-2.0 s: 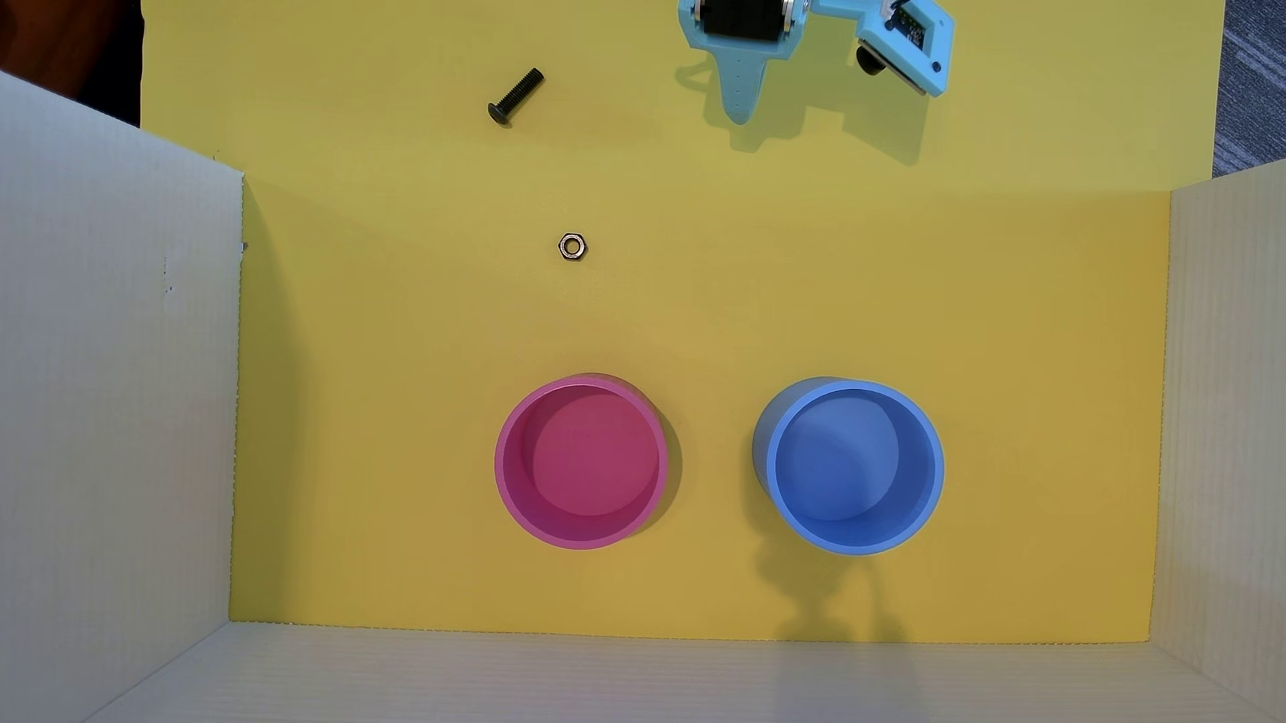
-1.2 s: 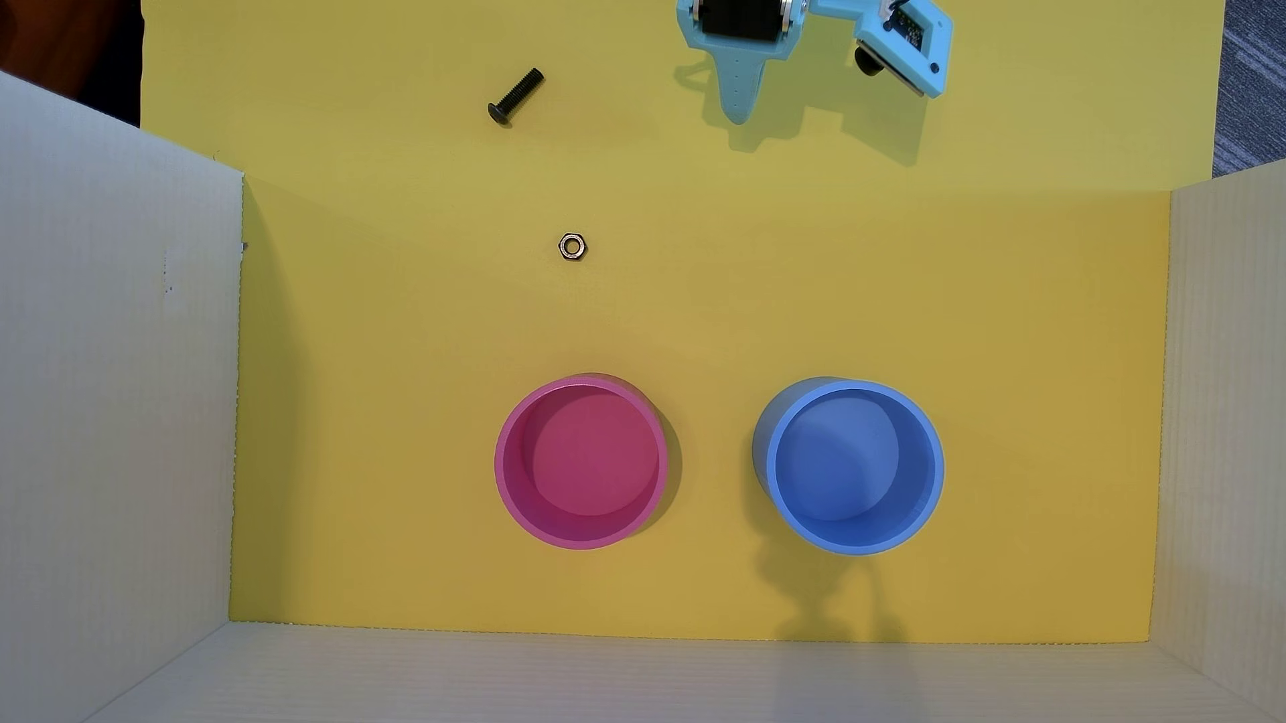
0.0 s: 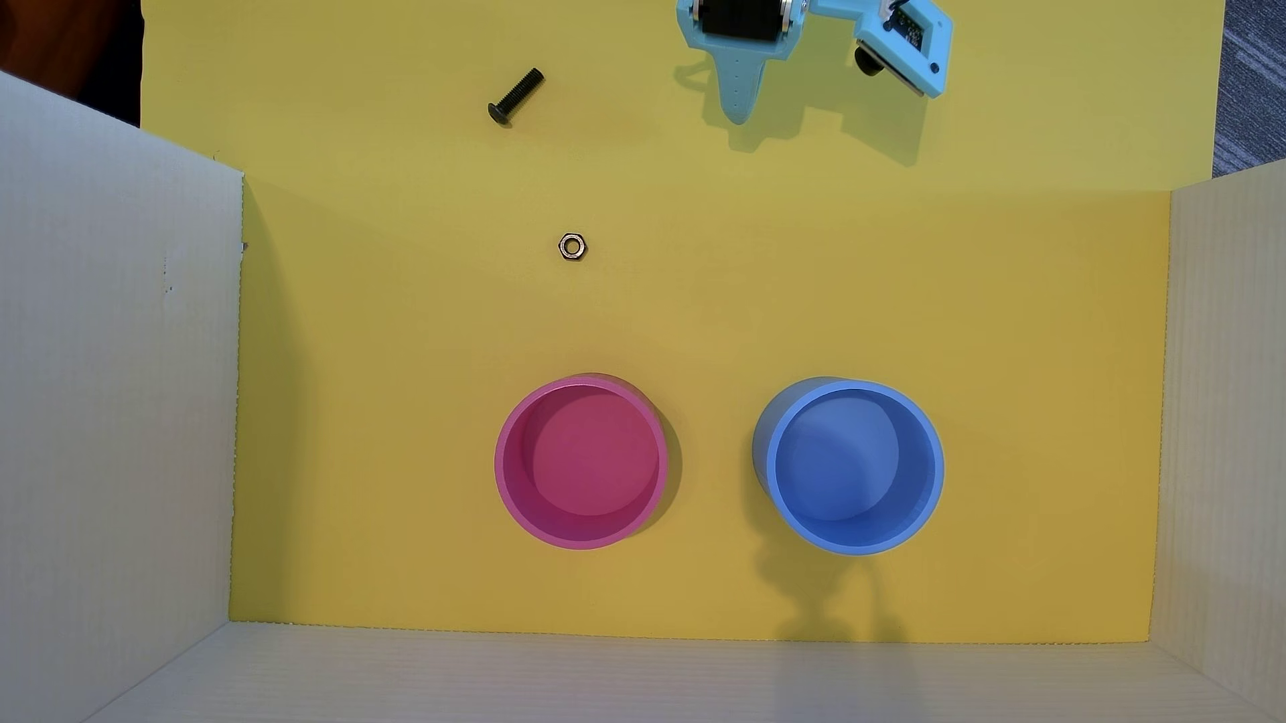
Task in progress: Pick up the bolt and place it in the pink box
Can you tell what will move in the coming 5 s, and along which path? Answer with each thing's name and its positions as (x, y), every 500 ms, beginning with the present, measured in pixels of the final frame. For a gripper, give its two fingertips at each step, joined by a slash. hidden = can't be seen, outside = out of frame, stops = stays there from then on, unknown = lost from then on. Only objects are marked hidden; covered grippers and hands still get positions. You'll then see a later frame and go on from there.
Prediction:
gripper: (729, 99)/(729, 100) (703, 133)/(703, 133) (630, 134)/(630, 135) (533, 84)/(532, 85) (455, 60)/(455, 61) (471, 53)/(477, 67) (503, 45)/(521, 89) (499, 64)/(516, 106) (506, 69)/(523, 110) (515, 77)/(533, 117) (520, 90)/(539, 128)

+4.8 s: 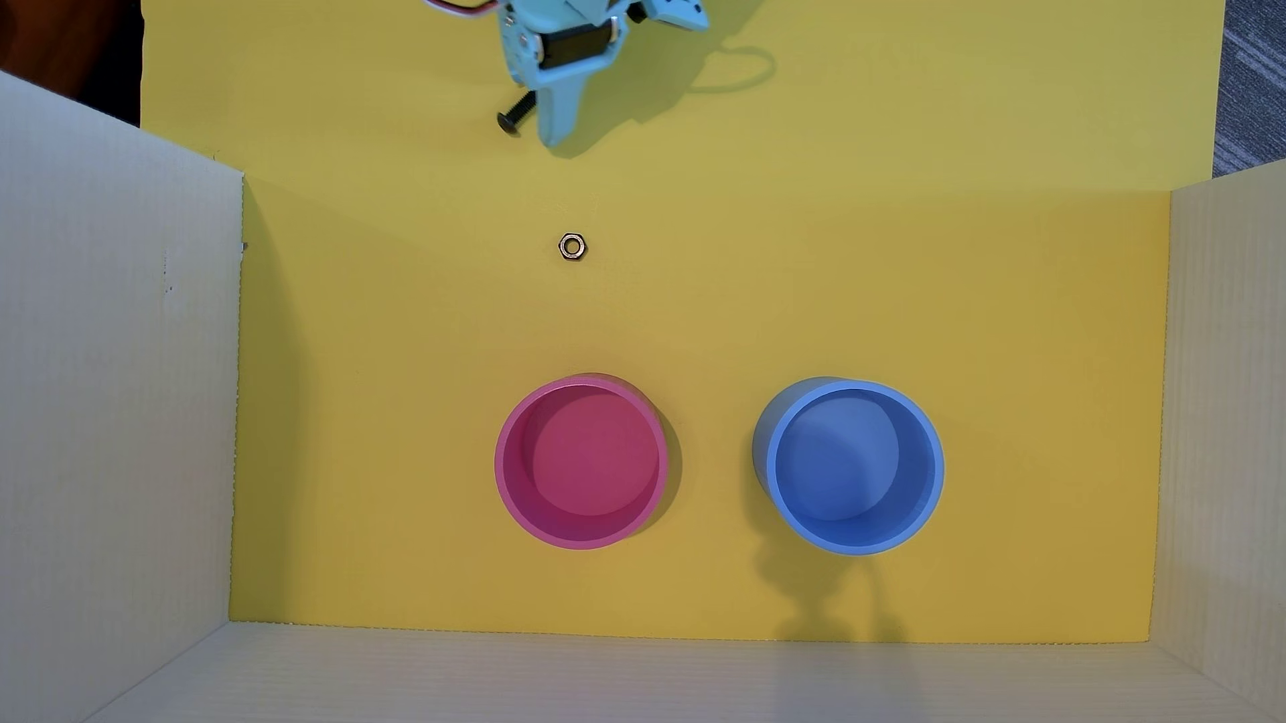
black bolt: (524, 106) (544, 121) (539, 129) (518, 94) (524, 149) hidden hidden hidden hidden hidden (605, 400)
gripper: (520, 89)/(538, 127) (525, 89)/(543, 126) (526, 90)/(544, 126) (523, 90)/(525, 95) (530, 152)/(531, 157) (586, 268)/(587, 273) (578, 392)/(578, 398) (614, 460)/(614, 466) (615, 450)/(616, 475) (621, 414)/(621, 415) (722, 293)/(722, 293)

